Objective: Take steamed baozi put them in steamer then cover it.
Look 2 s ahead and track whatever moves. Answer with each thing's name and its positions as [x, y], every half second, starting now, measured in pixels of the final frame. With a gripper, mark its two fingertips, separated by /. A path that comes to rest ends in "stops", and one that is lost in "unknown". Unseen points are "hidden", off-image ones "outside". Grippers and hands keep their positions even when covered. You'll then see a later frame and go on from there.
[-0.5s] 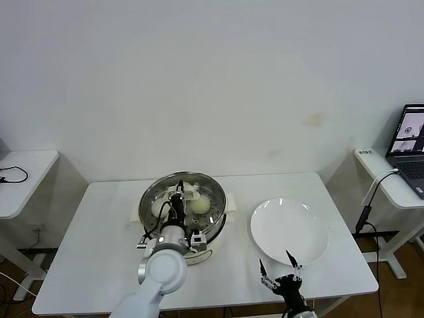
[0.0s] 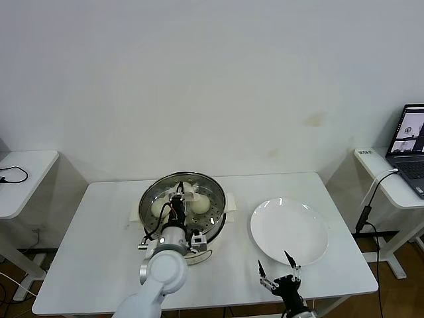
robot's left gripper: [182, 184]/[183, 186] [182, 182]/[183, 188] [172, 177]/[180, 196] [139, 196]/[163, 215] [93, 234]/[127, 238]
robot's right gripper: [285, 251]/[260, 259] [284, 252]/[259, 260] [286, 254]/[261, 262] [292, 255]/[267, 262] [299, 258]/[273, 267]

